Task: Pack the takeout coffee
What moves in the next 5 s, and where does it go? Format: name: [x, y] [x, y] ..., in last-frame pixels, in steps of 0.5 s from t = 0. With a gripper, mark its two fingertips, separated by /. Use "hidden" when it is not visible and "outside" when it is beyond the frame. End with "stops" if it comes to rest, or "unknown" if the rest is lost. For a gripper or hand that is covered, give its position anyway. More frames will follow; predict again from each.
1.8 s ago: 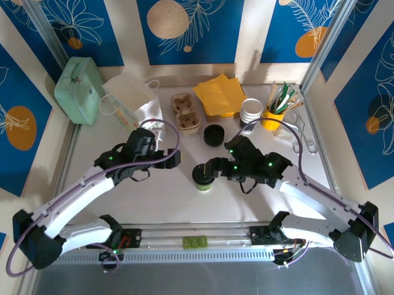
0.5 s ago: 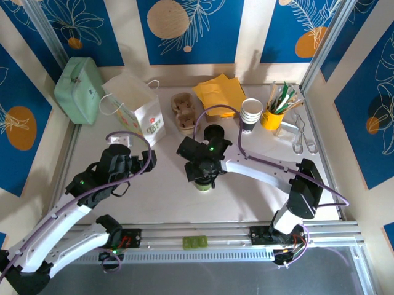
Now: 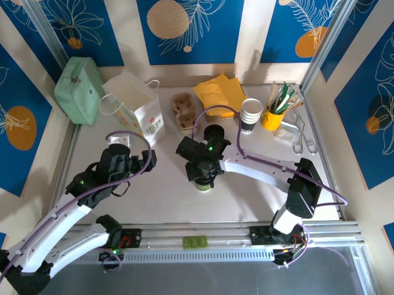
green coffee cup with black lid: [203, 177] [203, 177] [203, 177] [203, 177] [203, 177] [203, 177] [206, 175] [209, 173] [235, 158] [265, 147] [276, 142]
robot's right gripper: [196, 174]/[214, 169] [197, 175]/[214, 170] [197, 174]/[215, 169] [196, 174]/[215, 169] [195, 173]/[214, 168] [197, 176]/[215, 172] [197, 176]/[215, 171] [201, 172]/[218, 168] [230, 154]/[247, 154] [262, 141]/[278, 146] [272, 138]/[288, 144]

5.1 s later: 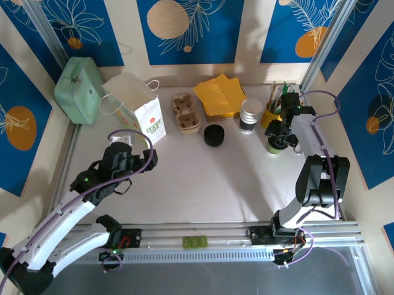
robot's left gripper: [129, 156]/[152, 152] [129, 156]/[151, 152] [128, 156]/[150, 152] [128, 156]/[150, 152] [131, 153]/[154, 150] [166, 141]/[185, 141] [182, 134]/[199, 131] [175, 128]/[185, 124] [175, 129]/[183, 126] [176, 126]/[182, 123] [178, 125]/[183, 122]
robot's right gripper: [272, 137]/[289, 144] [273, 130]/[291, 138] [273, 127]/[291, 136] [265, 121]/[283, 130] [232, 126]/[245, 132] [227, 136]/[241, 139] [231, 142]/[246, 146] [229, 141]/[243, 144] stops

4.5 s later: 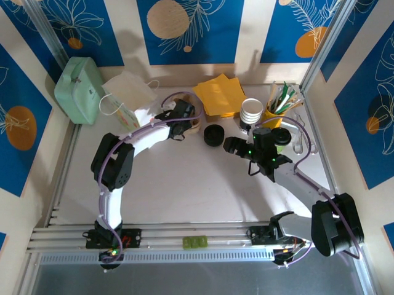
brown pulp cup carrier: [185, 111] [186, 111] [187, 110] [188, 109] [188, 104] [191, 112] [195, 137] [196, 152] [195, 157] stops
robot's left gripper: [176, 126]/[182, 123] [178, 125]/[183, 122] [183, 123]/[184, 122] [183, 120]/[183, 120] [182, 111]/[183, 111] [180, 118]/[180, 118] [179, 144]/[179, 144] [176, 157]/[176, 157] [175, 161]/[175, 161] stops
robot's right gripper: [227, 142]/[241, 146] [227, 142]/[241, 146] [227, 142]/[241, 146] [226, 142]/[241, 146] [226, 142]/[241, 145] [222, 141]/[237, 142] [203, 142]/[219, 134] [198, 160]/[214, 147] [191, 158]/[205, 147] [193, 161]/[205, 151] [193, 159]/[205, 151]

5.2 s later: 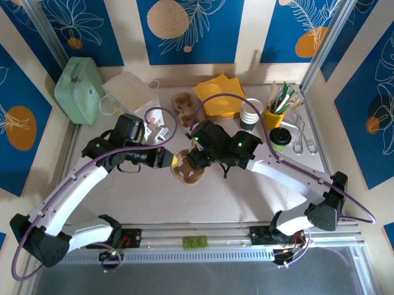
brown pulp cup carrier: [195, 157] [195, 156] [196, 155] [198, 155] [200, 155] [204, 158] [208, 159] [209, 160] [210, 160] [212, 158] [215, 155]
white paper bag: [135, 109] [135, 109] [135, 109] [135, 109] [135, 109] [135, 109] [135, 109] [135, 109] [135, 111] [139, 123] [150, 135]
robot's left gripper: [175, 160]/[176, 160] [176, 159]/[177, 159] [177, 158]/[177, 158] [177, 158]/[177, 158] [152, 141]/[167, 141] [109, 116]/[128, 107] [115, 100]/[125, 95] [117, 107]/[125, 103] [121, 106]/[122, 106] [123, 114]/[123, 114] [134, 132]/[134, 132]
robot's right gripper: [193, 158]/[205, 150] [193, 158]/[206, 149] [195, 158]/[206, 151] [195, 158]/[203, 152] [199, 159]/[208, 153] [203, 161]/[211, 156] [207, 162]/[215, 156] [208, 163]/[217, 158] [208, 163]/[217, 158] [210, 164]/[219, 159] [212, 158]/[221, 153]

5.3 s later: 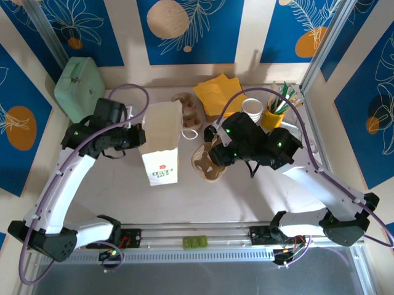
brown pulp cup carrier: [218, 151] [229, 143] [214, 141] [202, 139] [198, 139] [197, 140] [195, 140] [192, 143] [190, 144] [190, 142] [190, 146]
white paper bag: [161, 142] [178, 151] [185, 156] [189, 159] stops
robot's left gripper: [144, 138]/[144, 138] [160, 145]/[160, 145] [170, 148]/[170, 148] [173, 150]/[173, 150] [174, 150]/[174, 150] [174, 150]/[174, 150] [174, 151]/[176, 151] [171, 151]/[175, 151] stops
robot's right gripper: [214, 154]/[223, 148] [224, 145]/[233, 138] [210, 142]/[218, 134] [194, 143]/[200, 135] [190, 144]/[195, 138] [193, 143]/[199, 136] [196, 141]/[203, 133] [194, 144]/[200, 136] [190, 148]/[196, 139] [190, 140]/[195, 131] [190, 146]/[195, 137]

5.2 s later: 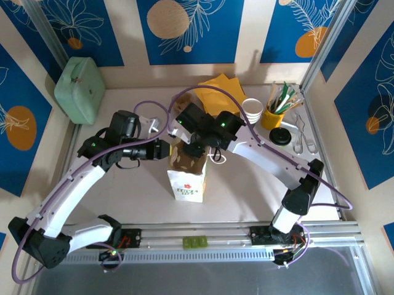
brown pulp cup carrier: [190, 149] [190, 152] [190, 157] [190, 158] [190, 159] [191, 161] [192, 161] [192, 162] [192, 165] [193, 168] [192, 170]
robot's right gripper: [189, 150]/[193, 141] [189, 154]/[193, 145] [190, 157]/[194, 149] [189, 159]/[193, 151] [189, 161]/[192, 153] [189, 164]/[193, 156] [190, 164]/[193, 156] [190, 165]/[194, 157] [192, 169]/[196, 161] stops

